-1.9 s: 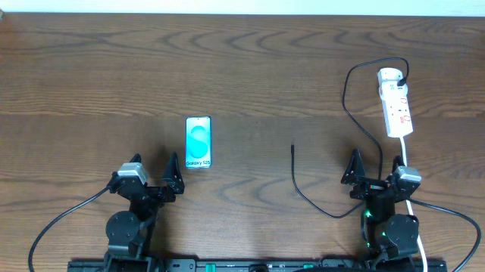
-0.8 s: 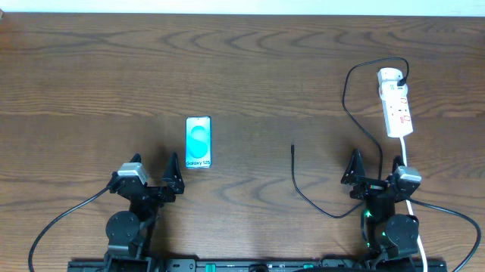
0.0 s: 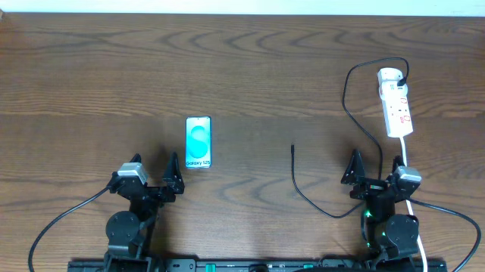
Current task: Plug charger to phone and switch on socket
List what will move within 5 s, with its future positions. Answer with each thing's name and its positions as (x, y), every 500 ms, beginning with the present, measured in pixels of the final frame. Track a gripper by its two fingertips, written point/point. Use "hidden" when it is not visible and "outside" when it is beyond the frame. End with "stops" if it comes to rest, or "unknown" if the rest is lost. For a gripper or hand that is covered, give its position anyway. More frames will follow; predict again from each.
robot's left gripper: (141, 155)/(175, 155) (142, 155)/(176, 154) (143, 100)/(180, 99) (146, 96)/(183, 93) (144, 96)/(185, 94) (154, 117)/(191, 115) (169, 128)/(204, 128) (172, 139)/(206, 139) (173, 140)/(207, 138) (177, 138)/(212, 140) (177, 145)/(211, 146)

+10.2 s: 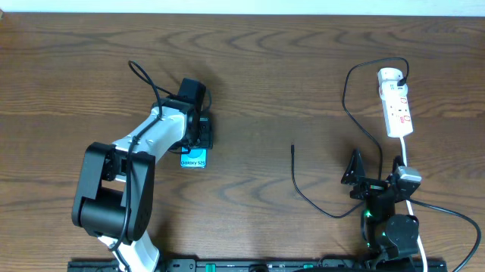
blue-screen Galaxy phone: (194, 142) (194, 141) (195, 140) (196, 126) (198, 105) (201, 95) (204, 93) (205, 95) (194, 111) (176, 130) (163, 139)
robot's left gripper: (183, 144)/(206, 143) (183, 143)/(206, 143) (184, 142)/(206, 142) (184, 123)/(208, 122) (196, 103)/(218, 94) (199, 107)/(205, 82) (210, 110)/(206, 80) (212, 107)/(207, 77) (198, 117)/(199, 89) (157, 148)/(170, 124) (148, 148)/(165, 127)

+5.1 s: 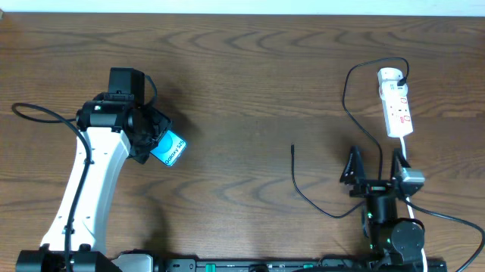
blue-screen Galaxy phone: (160, 141) (160, 141) (161, 141) (165, 140) (175, 138) (180, 138) (184, 137) (187, 135) (191, 132) stops
robot's left gripper: (148, 148)/(164, 127) (148, 148)/(164, 127) (148, 149)/(164, 127) (154, 150)/(165, 125) (172, 151)/(177, 125) (181, 154)/(185, 129) (185, 150)/(187, 125) (190, 148)/(190, 122) (196, 144)/(194, 119) stops
robot's right gripper: (352, 147)/(391, 149) (339, 107)/(382, 103) (290, 58)/(320, 58) (246, 93)/(268, 104) (222, 107)/(245, 115) (214, 107)/(235, 114) (198, 118)/(219, 122) (190, 126)/(212, 128) (191, 129)/(212, 130) (192, 131)/(207, 131) (194, 131)/(206, 131)

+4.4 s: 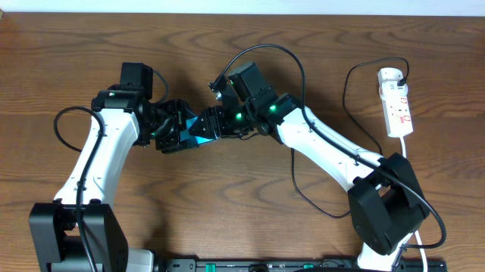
blue-screen Galaxy phone: (192, 131) (192, 131) (192, 131) (192, 131) (192, 131) (193, 132) (194, 132) (194, 132) (195, 132) (199, 130) (214, 122)
robot's left gripper: (197, 144)/(195, 119) (198, 144)/(196, 119) (198, 144)/(196, 119) (199, 144)/(197, 119) (199, 144)/(197, 119) (199, 144)/(197, 119) (199, 145)/(197, 120) (199, 145)/(197, 120) (198, 145)/(197, 120) (198, 143)/(197, 112) (197, 126)/(196, 91)
robot's right gripper: (191, 131)/(207, 132) (193, 131)/(206, 131) (194, 132)/(204, 132) (195, 132)/(203, 132) (196, 132)/(203, 132) (199, 133)/(207, 133) (198, 131)/(205, 131) (199, 132)/(203, 132) (201, 132)/(201, 132) (202, 130)/(202, 130) (211, 125)/(211, 126)

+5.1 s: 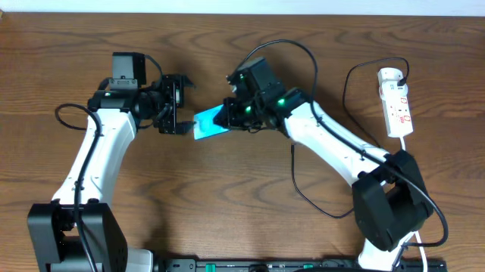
blue-screen Galaxy phone: (217, 120) (211, 100) (205, 81) (199, 61) (197, 59) (195, 57) (194, 58) (193, 59) (189, 59) (185, 58) (170, 68)
robot's left gripper: (195, 122)/(195, 87) (196, 99)/(198, 65) (196, 81)/(198, 48) (194, 71)/(196, 39) (193, 60)/(193, 49) (192, 55)/(192, 53) (192, 55)/(192, 53) (191, 55)/(191, 53) (189, 54)/(189, 53) (178, 54)/(178, 53) (156, 63)/(156, 62)
robot's right gripper: (214, 122)/(214, 122) (239, 78)/(239, 78) (219, 56)/(219, 56) (198, 62)/(198, 62) (199, 61)/(199, 61) (200, 59)/(200, 60) (200, 59)/(200, 60) (199, 53)/(200, 66) (197, 41)/(202, 77) (209, 37)/(217, 70) (247, 54)/(261, 82)

